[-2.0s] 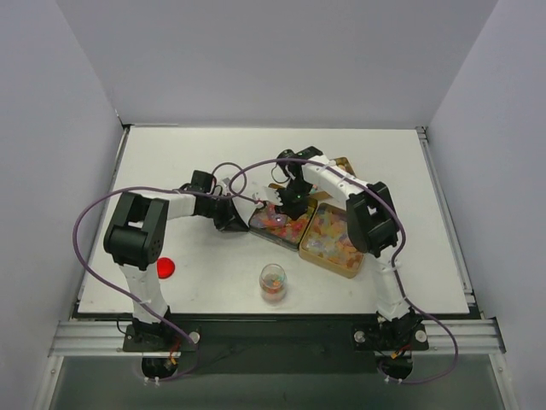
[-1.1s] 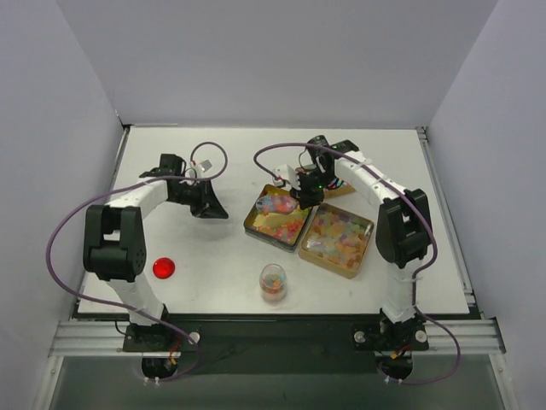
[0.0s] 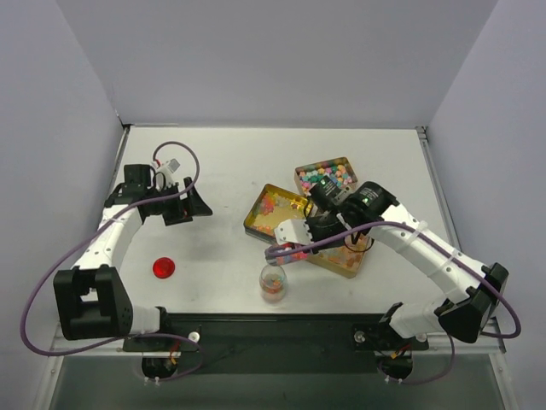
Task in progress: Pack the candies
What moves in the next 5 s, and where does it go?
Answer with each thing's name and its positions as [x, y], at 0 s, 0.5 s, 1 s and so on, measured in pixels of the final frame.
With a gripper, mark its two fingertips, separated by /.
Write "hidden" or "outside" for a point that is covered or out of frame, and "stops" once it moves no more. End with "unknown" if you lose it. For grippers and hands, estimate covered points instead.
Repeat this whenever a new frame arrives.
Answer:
metal scoop: [293, 252] [290, 260] [287, 264] [284, 266] [284, 265] [313, 248] [328, 222] [308, 210] [283, 207] [303, 215] [349, 231]
robot's left gripper: [193, 218]/[212, 212] [193, 217]/[211, 210] [193, 217]/[210, 209] [194, 213]/[211, 205] [197, 213]/[213, 203] [204, 213]/[220, 205] [209, 216]/[224, 209] [255, 204]/[255, 204] [262, 198]/[262, 198] [260, 192]/[260, 192] [246, 185]/[246, 185]
robot's right gripper: [318, 247]/[316, 242] [323, 254]/[320, 249] [323, 247]/[320, 243] [322, 242]/[319, 237] [322, 237]/[318, 233] [349, 226]/[346, 221] [388, 225]/[386, 220] [337, 198]/[337, 193] [295, 198]/[294, 193] [318, 210]/[318, 205] [375, 234]/[376, 230]

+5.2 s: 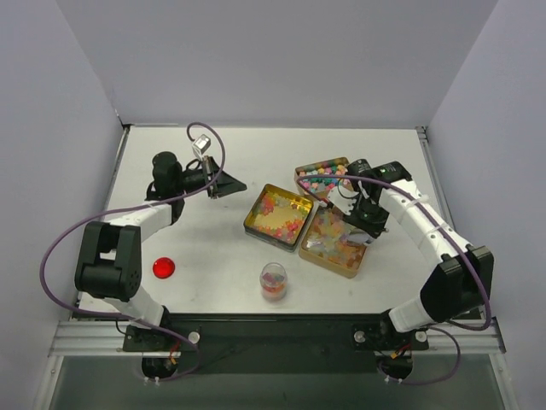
square tin of pastel candies: [336, 240] [334, 239] [331, 237] [328, 234] [326, 231] [333, 233] [335, 233] [332, 236] [329, 238] stops
metal scoop: [363, 237] [357, 234] [347, 230] [339, 225] [336, 222] [340, 223] [340, 225] [333, 232] [329, 231] [327, 224] [327, 224]
robot's left gripper: [246, 187]/[246, 187] [244, 193]/[244, 193] [243, 198]/[243, 198] [245, 209]/[245, 209] [242, 208]/[242, 208] [253, 212]/[253, 212] [255, 213]/[255, 213] [251, 214]/[251, 214] [249, 215]/[249, 215] [236, 203]/[236, 203] [226, 199]/[226, 199]
robot's right gripper: [375, 237]/[376, 233] [372, 235]/[373, 232] [360, 233]/[361, 229] [351, 227]/[352, 223] [345, 221]/[345, 217] [348, 224]/[348, 220] [349, 225]/[349, 221] [346, 231]/[345, 227] [343, 232]/[343, 228] [342, 224]/[342, 220] [347, 233]/[347, 228]

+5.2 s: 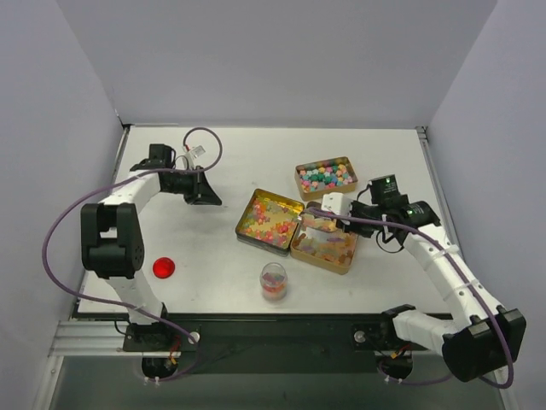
metal scoop: [328, 225] [292, 227] [292, 265] [289, 268] [287, 267] [284, 260] [273, 229] [289, 198] [327, 177] [318, 190] [304, 203]
robot's left gripper: [221, 203]/[222, 202] [197, 207]/[206, 204] [195, 214]/[204, 211] [195, 214]/[204, 211] [197, 217]/[206, 213] [203, 215]/[211, 211] [240, 205]/[240, 205] [245, 197]/[245, 197] [225, 176]/[225, 176] [212, 218]/[212, 218] [222, 230]/[222, 230]
robot's right gripper: [343, 227]/[344, 222] [318, 229]/[317, 223] [322, 254]/[319, 248] [317, 254]/[314, 249] [318, 248]/[315, 243] [319, 239]/[316, 235] [294, 213]/[293, 207] [279, 205]/[279, 199] [344, 172]/[345, 168] [316, 188]/[314, 184] [312, 189]/[308, 186]

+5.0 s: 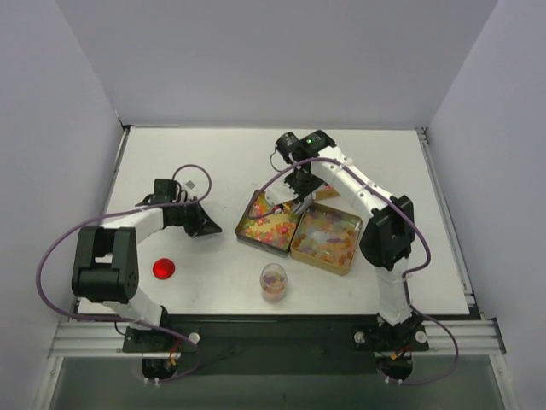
gold tin of bright star candies: [270, 221] [270, 221] [270, 221] [270, 221] [270, 223] [261, 225] stops
metal scoop: [305, 202] [294, 211] [288, 217] [283, 223] [267, 225] [255, 225] [257, 224] [267, 205] [281, 234] [292, 260] [283, 262]
robot's left gripper: [221, 229]/[221, 229] [225, 233]/[225, 233] [225, 235]/[225, 235] [231, 237]/[231, 237] [239, 243]/[239, 243] [240, 244]/[240, 244] [238, 238]/[238, 238] [222, 223]/[222, 223] [201, 232]/[214, 219] [173, 226]/[195, 219] [159, 223]/[183, 215]
robot's right gripper: [313, 189]/[310, 186] [304, 190]/[300, 188] [297, 198]/[293, 196] [291, 208]/[288, 206] [280, 218]/[278, 214] [270, 224]/[270, 220] [274, 227]/[274, 224] [282, 213]/[282, 209] [305, 220]/[304, 215] [328, 250]/[326, 245] [318, 239]/[316, 235]

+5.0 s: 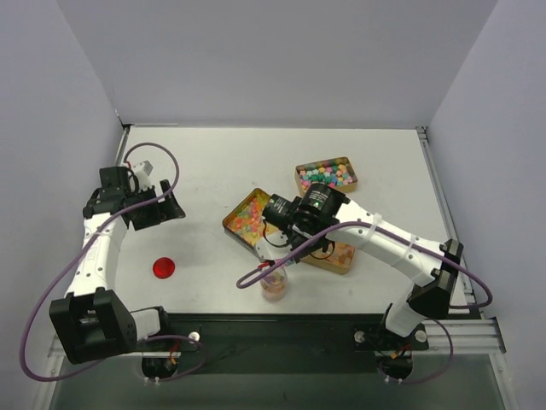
metal scoop: [283, 262] [279, 264] [318, 225] [393, 211] [386, 208] [389, 214] stops
red round lid: [164, 268] [164, 268] [164, 268] [164, 268] [164, 268] [164, 268] [164, 268] [165, 264] [191, 249] [253, 237] [270, 263]
robot's left gripper: [160, 221]/[184, 214] [159, 226]/[183, 218] [161, 225]/[183, 216] [155, 225]/[180, 221] [155, 241]/[174, 256] [160, 252]/[173, 270] [156, 258]/[167, 276] [160, 258]/[168, 274] [192, 218]/[196, 238] [257, 226]/[253, 247] [271, 252]/[265, 273]
robot's right gripper: [319, 240]/[317, 236] [314, 239]/[311, 235] [337, 224]/[336, 218] [401, 225]/[405, 225] [391, 221]/[395, 220] [383, 220]/[398, 220] [385, 213]/[400, 214] [385, 208]/[400, 208] [385, 207]/[401, 208] [383, 204]/[407, 206] [394, 196]/[419, 200]

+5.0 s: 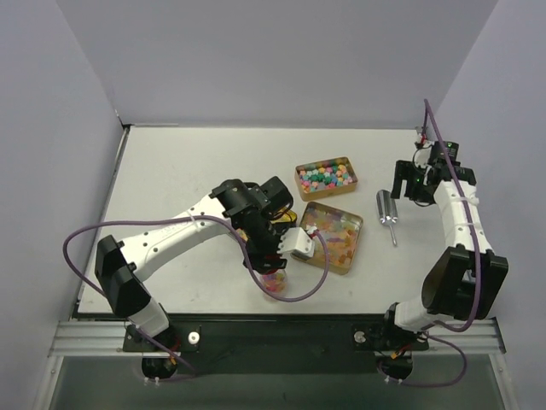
clear candy jar: [273, 282] [273, 282] [273, 282] [274, 282] [275, 282] [278, 280] [286, 273] [292, 277] [295, 279] stops
red round lid: [270, 262] [275, 272] [276, 276] [275, 275] [275, 275] [278, 273] [287, 265] [294, 268] [297, 270] stops
robot's left gripper: [271, 251]/[265, 272] [276, 257]/[270, 279] [276, 264]/[270, 285] [279, 262]/[273, 290] [245, 241]/[247, 273] [250, 262]/[263, 286] [269, 267]/[281, 292] [289, 271]/[298, 297] [294, 273]/[301, 297] stops
robot's right gripper: [393, 196]/[418, 200] [397, 195]/[421, 201] [397, 200]/[421, 207] [397, 202]/[421, 209] [400, 197]/[424, 203] [401, 195]/[426, 199] [381, 194]/[401, 192] [341, 228]/[350, 211] [322, 266]/[314, 244] [315, 277]/[299, 256] [317, 284]/[300, 261]

